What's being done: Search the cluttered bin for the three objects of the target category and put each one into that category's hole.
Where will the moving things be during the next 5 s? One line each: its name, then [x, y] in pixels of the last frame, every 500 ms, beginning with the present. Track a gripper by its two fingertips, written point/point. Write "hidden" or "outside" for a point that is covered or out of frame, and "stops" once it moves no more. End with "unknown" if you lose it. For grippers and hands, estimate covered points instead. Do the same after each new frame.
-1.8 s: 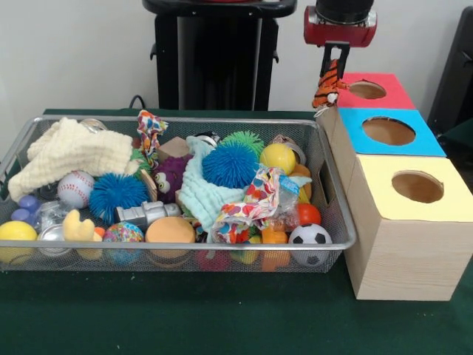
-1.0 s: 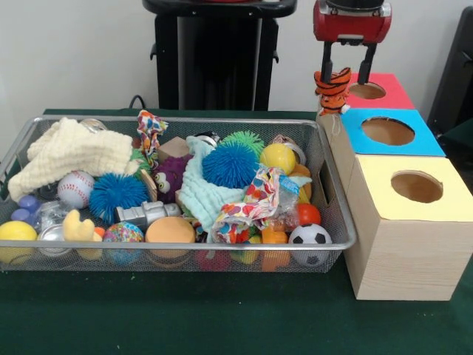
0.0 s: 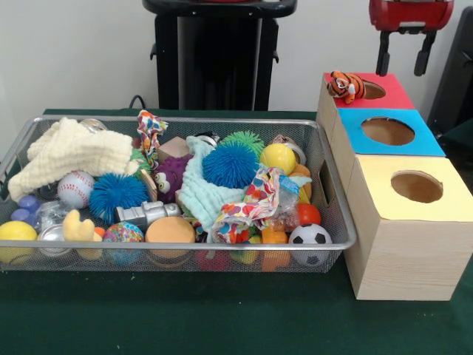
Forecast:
gripper: [409, 75]/[383, 76] [414, 75]/[388, 75] [415, 80]/[387, 80] [391, 78]/[360, 77] [444, 13]/[411, 13] outside outside outside [346, 13]/[310, 10] [301, 60]/[267, 56] [299, 95]/[268, 93]

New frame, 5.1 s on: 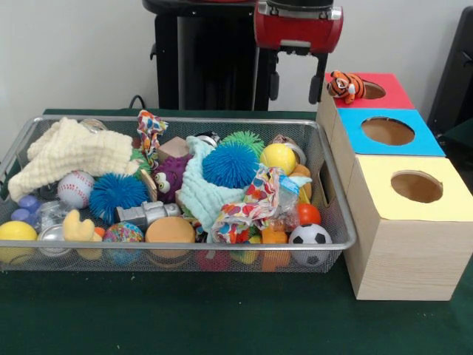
gripper: [303, 101]/[273, 98] [331, 118]/[302, 118] [344, 122]/[315, 123] [350, 121]/[321, 122] [345, 128]/[318, 129] [344, 134]/[317, 134] [345, 135]/[318, 135] [347, 134]/[320, 136] [350, 109]/[321, 111] [341, 87]/[314, 89] [337, 88]/[312, 90]

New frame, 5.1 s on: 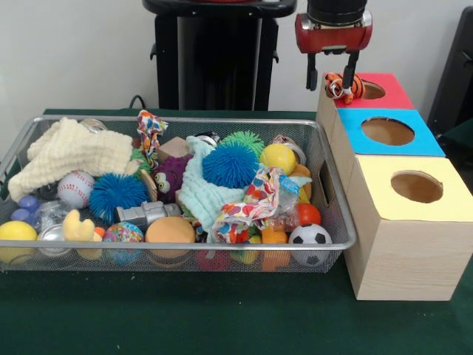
orange striped plush tiger: [344, 87] [344, 87] [345, 85] [360, 84] [366, 87] stops
gripper: [338, 88]/[313, 90] [338, 95]/[314, 98] [339, 97]/[314, 99] [387, 66]/[363, 69] [427, 35]/[404, 37] [419, 37]/[396, 37] [395, 52]/[371, 51] [373, 84]/[351, 82] [373, 84]/[351, 81] [373, 82]/[350, 80] [377, 67]/[352, 64]

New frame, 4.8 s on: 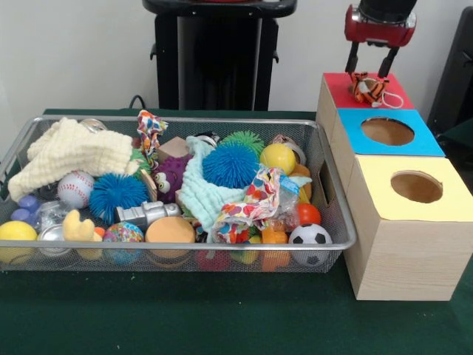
gripper: [373, 77]/[350, 74] [388, 46]/[362, 44] [399, 43]/[372, 41] [381, 70]/[355, 67] [341, 121]/[316, 117] [342, 121]/[316, 117] [342, 121]/[316, 117] [340, 116]/[314, 112] [314, 55]/[286, 52] [286, 30]/[257, 26] [221, 81]/[194, 76]

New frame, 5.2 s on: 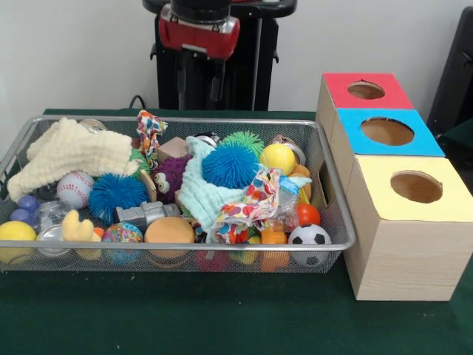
gripper: [209, 93]/[183, 88] [200, 148]/[174, 144] [206, 201]/[182, 199] [204, 209]/[179, 207] [203, 191]/[179, 190] [194, 157]/[168, 155] [204, 169]/[178, 168] [203, 184]/[177, 184] [188, 191]/[161, 192] [161, 174]/[134, 176] [122, 193]/[91, 197]

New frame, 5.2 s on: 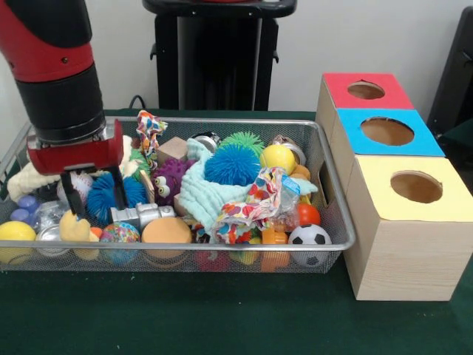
gripper: [113, 212]/[81, 218] [111, 225]/[80, 231] [114, 230]/[83, 236] [111, 236]/[79, 243] [99, 230]/[66, 237] [86, 209]/[49, 216] [84, 208]/[47, 215] [81, 225]/[44, 231] [77, 246]/[42, 252] [83, 246]/[49, 253] [96, 235]/[63, 242]

